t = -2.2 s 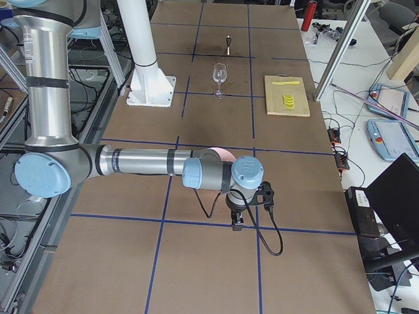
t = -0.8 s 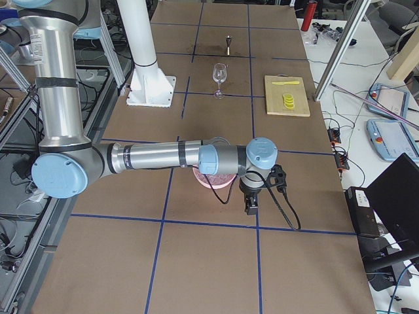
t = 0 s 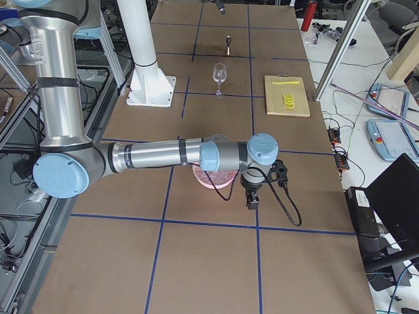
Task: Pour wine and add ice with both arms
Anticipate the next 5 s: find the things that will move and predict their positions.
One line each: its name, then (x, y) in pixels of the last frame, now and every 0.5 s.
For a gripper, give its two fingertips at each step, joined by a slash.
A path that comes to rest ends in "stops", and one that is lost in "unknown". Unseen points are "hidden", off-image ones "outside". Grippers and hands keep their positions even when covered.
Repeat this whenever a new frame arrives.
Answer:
robot's left gripper: (221, 10)/(222, 15) (214, 23)/(215, 30) (216, 28)/(218, 35) (219, 36)/(221, 43) (220, 40)/(222, 46) (220, 42)/(223, 49) (223, 43)/(225, 50) (225, 44)/(228, 51) (229, 43)/(231, 48) (230, 45)/(232, 50) (230, 46)/(232, 50)
robot's right gripper: (244, 182)/(248, 204) (247, 177)/(251, 199) (248, 176)/(251, 198) (248, 176)/(251, 198) (248, 176)/(251, 198) (248, 174)/(251, 196) (248, 174)/(251, 196) (250, 171)/(252, 193) stops

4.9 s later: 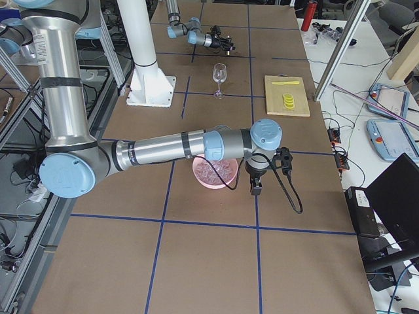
steel jigger: (228, 44) (232, 40) (236, 35) (240, 31) (241, 32) (241, 34) (236, 39) (232, 43) (228, 42) (224, 41) (222, 42)
robot's left gripper: (230, 46)/(232, 50) (232, 46)/(233, 47) (237, 38)/(237, 39) (242, 35)/(243, 36) (245, 35)/(245, 37) (246, 38)/(246, 40) (243, 43)/(242, 45) (236, 50)/(235, 52) (229, 51)/(227, 54) (228, 47)/(227, 50) (227, 46)/(226, 50)
robot's right gripper: (250, 168)/(252, 190) (250, 168)/(252, 190) (251, 163)/(252, 185) (247, 144)/(246, 163) (243, 132)/(241, 149) (236, 134)/(233, 151) (231, 139)/(227, 156) (229, 139)/(225, 155) (228, 135)/(223, 152) stops

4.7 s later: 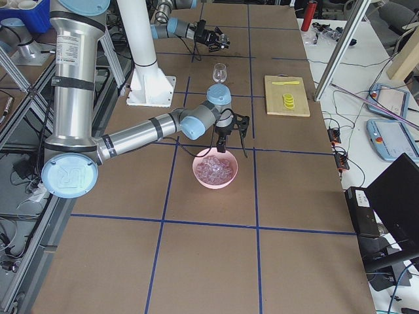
steel jigger: (223, 41) (222, 43) (221, 45) (220, 46) (220, 47) (219, 48) (219, 47) (218, 45) (218, 41) (218, 36) (219, 31)
robot's left gripper: (228, 46)/(227, 49) (227, 47)/(226, 50) (226, 47)/(225, 50) (226, 47)/(225, 50) (226, 47)/(225, 50) (226, 47)/(225, 50) (226, 47)/(225, 50) (225, 47)/(224, 50) (224, 43)/(224, 46) (225, 38)/(224, 41) (225, 32)/(224, 34)

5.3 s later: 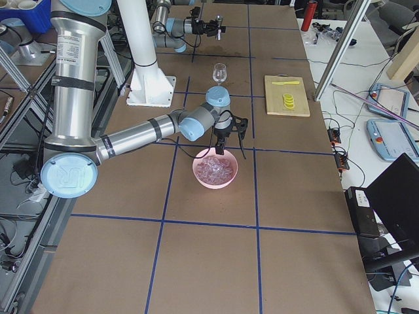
steel jigger: (219, 27) (218, 27) (218, 27) (218, 27) (218, 27) (218, 27) (217, 28) (217, 29) (216, 31) (216, 35) (216, 38)
clear ice cube: (211, 174) (211, 174) (211, 174) (211, 174) (211, 174) (212, 172) (212, 170) (213, 166) (213, 163) (213, 161) (213, 160)
robot's left gripper: (224, 30)/(224, 32) (223, 31)/(222, 33) (223, 31)/(222, 33) (223, 30)/(222, 32) (223, 30)/(222, 32) (222, 30)/(222, 32) (222, 31)/(222, 33) (222, 33)/(221, 35) (220, 35)/(220, 36) (219, 40)/(218, 41) (220, 43)/(219, 44)
robot's right gripper: (226, 137)/(221, 153) (224, 145)/(219, 161) (222, 158)/(218, 174) (220, 159)/(215, 175) (217, 160)/(213, 175) (216, 167)/(214, 172) (217, 163)/(215, 168) (217, 160)/(216, 164) (218, 158)/(216, 163) (218, 156)/(217, 161) (218, 154)/(217, 159)

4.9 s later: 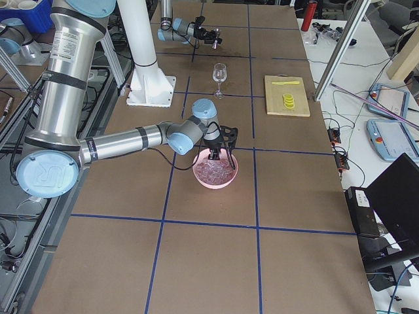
steel jigger: (216, 38) (219, 38) (220, 33) (221, 27) (222, 23) (223, 23) (225, 22) (225, 25) (226, 28) (226, 32) (225, 34)
robot's left gripper: (219, 43)/(219, 44) (222, 43)/(221, 44) (224, 37)/(223, 39) (225, 25)/(224, 27) (225, 28)/(224, 30) (226, 28)/(225, 29) (228, 25)/(227, 27) (228, 30)/(228, 32) (228, 32)/(228, 34) (228, 36)/(228, 37) (228, 38)/(228, 40)

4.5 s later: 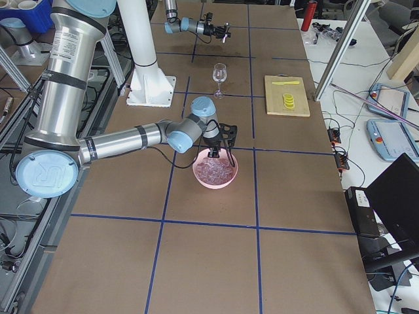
steel jigger: (226, 32) (225, 34) (224, 36) (224, 37) (223, 38) (223, 39) (223, 40) stops
robot's left gripper: (228, 36)/(228, 38) (228, 38)/(228, 40) (228, 39)/(228, 41) (226, 41)/(226, 42) (226, 42)/(226, 43) (226, 42)/(226, 44) (225, 42)/(225, 44) (225, 43)/(225, 45) (225, 42)/(224, 46) (223, 42)/(223, 48) (222, 42)/(221, 49)

